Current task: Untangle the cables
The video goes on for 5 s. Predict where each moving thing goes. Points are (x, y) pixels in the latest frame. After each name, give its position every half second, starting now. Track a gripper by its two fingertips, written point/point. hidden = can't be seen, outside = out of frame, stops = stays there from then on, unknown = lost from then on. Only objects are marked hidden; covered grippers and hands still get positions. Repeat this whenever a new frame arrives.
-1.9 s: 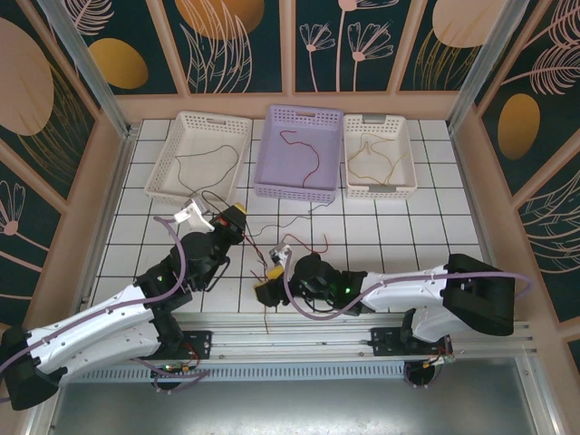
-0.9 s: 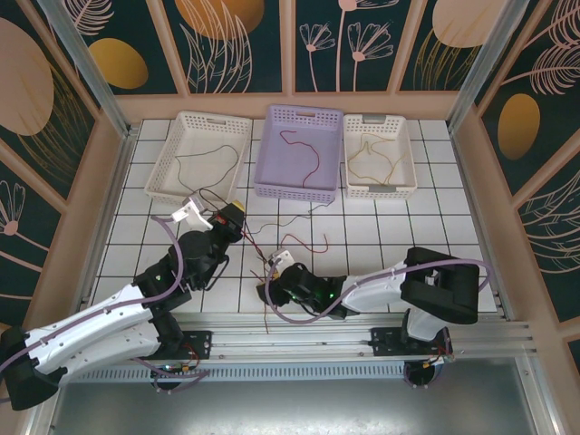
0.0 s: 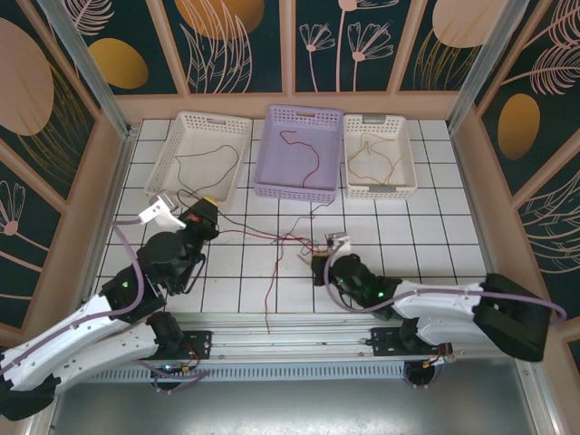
black cable: (236, 223) (183, 195) (179, 169) (180, 150) (198, 156) (213, 160) (218, 160) stops
thin black cable: (299, 227) (320, 229) stops
dark red cable: (275, 239) (329, 229) (328, 231) (327, 232) (326, 233) (326, 233) (326, 233) (324, 234) (322, 234) stops
robot's left gripper: (210, 196)/(210, 196) (184, 183)/(184, 183) (199, 149)/(199, 149) (195, 116)/(195, 116) (216, 126)/(216, 126) (223, 147)/(223, 147) (217, 157)/(230, 152) (201, 141)/(221, 130) (251, 220)/(269, 219) (280, 245)/(297, 248) (297, 236)/(309, 239)
robot's right gripper: (313, 256)/(313, 256) (350, 249)/(350, 249) (346, 252)/(346, 252) (343, 252)/(343, 252) (338, 250)/(338, 250) (338, 251)/(338, 251) (338, 251)/(338, 251) (336, 252)/(336, 252) (333, 251)/(333, 251) (330, 249)/(330, 249) (328, 251)/(328, 251)

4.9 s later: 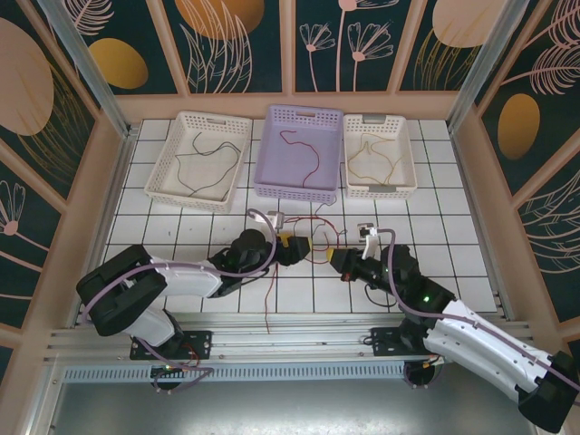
thin black cable: (318, 227) (317, 227) (307, 222) (291, 220) (258, 228) (224, 206) (200, 182) (187, 169) (189, 157) (193, 155) (202, 166)
dark red cable: (318, 234) (318, 234) (320, 232) (315, 238) (310, 240) (317, 242) (325, 240) (328, 237) stops
robot's left gripper: (295, 237)/(310, 240) (304, 237)/(305, 237) (295, 227)/(295, 227) (274, 222)/(274, 222) (246, 206)/(246, 206) (210, 185)/(210, 185) (181, 142)/(181, 142) (181, 107)/(181, 107) (177, 92)/(177, 92) (182, 98)/(182, 98) (197, 123)/(197, 123)
robot's right gripper: (328, 251)/(328, 251) (328, 252)/(328, 252) (333, 249)/(333, 249) (336, 251)/(336, 251) (340, 256)/(340, 256) (348, 261)/(348, 261) stops

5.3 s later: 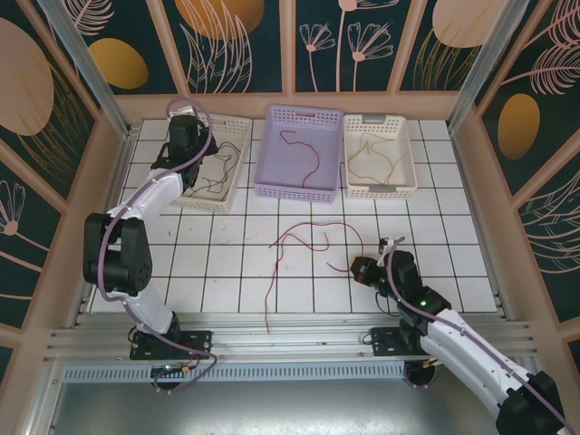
dark red cable: (331, 236) (331, 234) (332, 232) (338, 220) (351, 192) (335, 151) (327, 122) (322, 124) (314, 136) (307, 148) (303, 152)
robot's left gripper: (202, 134)/(202, 134) (207, 148)/(207, 148) (201, 149)/(213, 145) (178, 126)/(209, 115) (172, 171)/(202, 159) (169, 170)/(201, 159) (162, 170)/(194, 158) stops
robot's right gripper: (352, 262)/(352, 262) (352, 258)/(352, 258) (352, 258)/(352, 258) (358, 243)/(358, 243) (361, 210)/(361, 210) (352, 168)/(352, 168) (341, 135)/(341, 135) (331, 126)/(331, 126) (314, 156)/(314, 156) (317, 164)/(317, 164) (316, 165)/(316, 165)

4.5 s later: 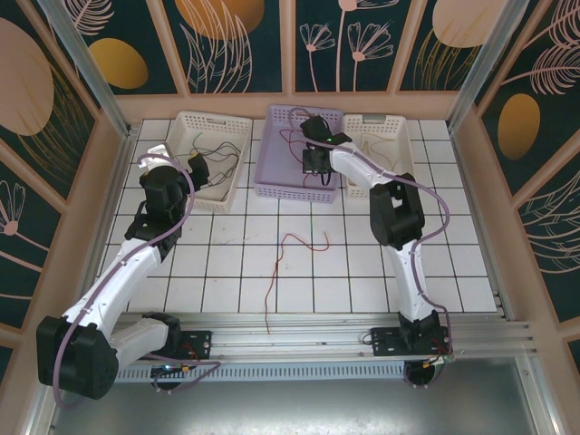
dark red cable: (306, 149) (303, 152) (300, 156) (299, 159) (299, 162) stops
bright red cable: (286, 264) (286, 264) (286, 264) (286, 264) (286, 264) (286, 264) (286, 264) (286, 264) (287, 260) (292, 239) (298, 219)
robot's left gripper: (160, 168)/(193, 156) (160, 168)/(193, 156) (160, 168)/(193, 156) (161, 169)/(194, 157) (161, 169)/(194, 157) (191, 169)/(224, 165) (229, 196)/(260, 195) (261, 244)/(288, 251) (265, 263)/(279, 268) (273, 265)/(273, 265) (285, 221)/(285, 221)
robot's right gripper: (317, 166)/(317, 166) (315, 164)/(317, 164) (308, 162)/(315, 162) (301, 155)/(315, 154) (292, 158)/(311, 156) (311, 201)/(341, 197) (326, 213)/(357, 209) (329, 217)/(360, 213) (331, 217)/(362, 213) (332, 217)/(363, 213) (322, 233)/(349, 227)

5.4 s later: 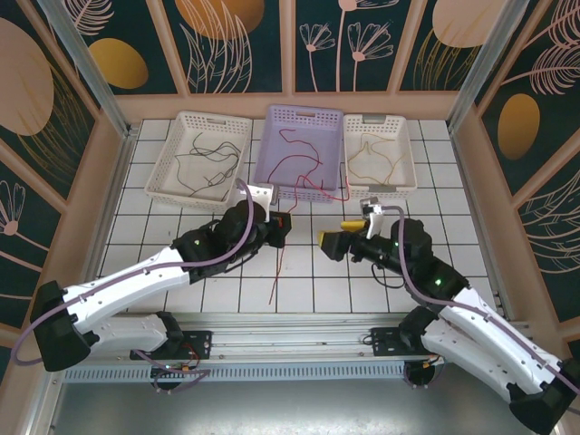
bright red cable: (302, 215) (304, 215) (304, 217) (305, 217) (311, 220) (315, 219) (323, 206) (333, 182) (316, 151) (301, 138) (304, 141)
robot's left gripper: (289, 216)/(289, 216) (297, 217)/(297, 217) (298, 219)/(298, 219) (299, 217)/(299, 217) (304, 224)/(304, 224) (303, 223)/(303, 223) (277, 202)/(302, 213) (207, 177)/(244, 180) (186, 186)/(223, 183) (174, 191)/(211, 184) (174, 190)/(211, 183)
robot's right gripper: (320, 233)/(341, 225) (314, 220)/(327, 213) (299, 213)/(307, 209) (299, 210)/(306, 206) (300, 206)/(305, 202) (302, 204)/(302, 203) (312, 197)/(312, 197) (349, 163)/(349, 163) (325, 128)/(326, 128) (313, 112)/(313, 112) (323, 128)/(324, 128)

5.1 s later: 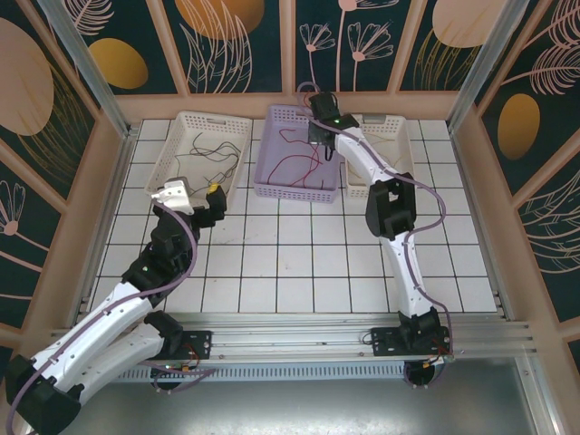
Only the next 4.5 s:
robot's right gripper: (324, 133)/(324, 133) (320, 146)/(321, 146) (316, 159)/(316, 159) (312, 161)/(314, 161) (306, 158)/(313, 157) (300, 143)/(314, 142) (284, 120)/(317, 116) (290, 127)/(325, 122) (342, 140)/(377, 145) (392, 175)/(426, 182)

